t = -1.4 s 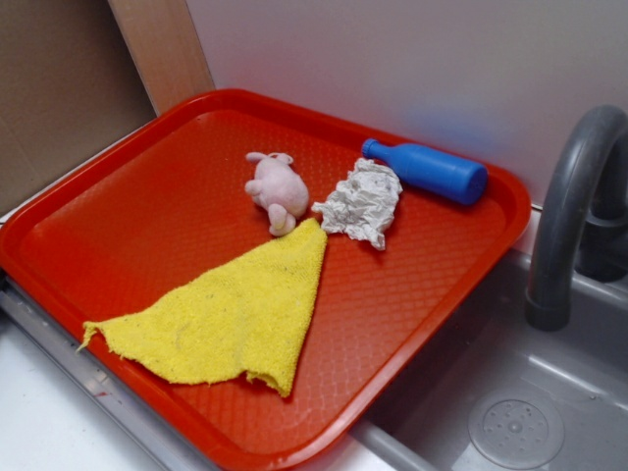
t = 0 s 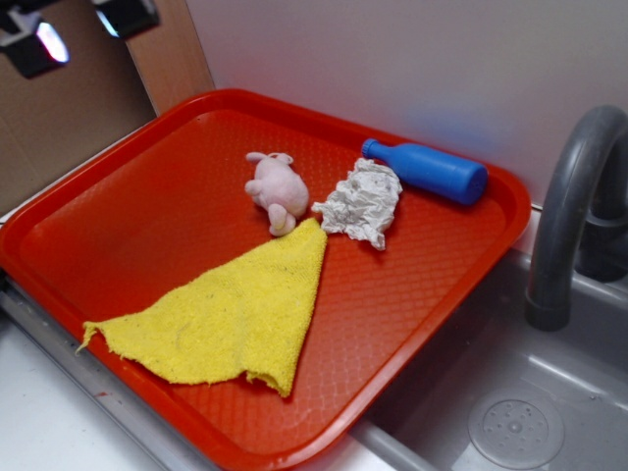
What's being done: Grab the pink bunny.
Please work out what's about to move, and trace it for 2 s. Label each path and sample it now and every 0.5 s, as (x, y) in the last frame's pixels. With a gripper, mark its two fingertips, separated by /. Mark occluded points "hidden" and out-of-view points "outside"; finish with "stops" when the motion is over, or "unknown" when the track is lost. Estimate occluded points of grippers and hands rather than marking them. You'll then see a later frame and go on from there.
pink plush bunny: (278, 191) (278, 191) (271, 190) (256, 185) (240, 181)
black robot gripper: (56, 65)/(116, 38) (154, 124)/(215, 107) (214, 162)/(274, 153) (216, 169)/(271, 165) (218, 175)/(269, 177)

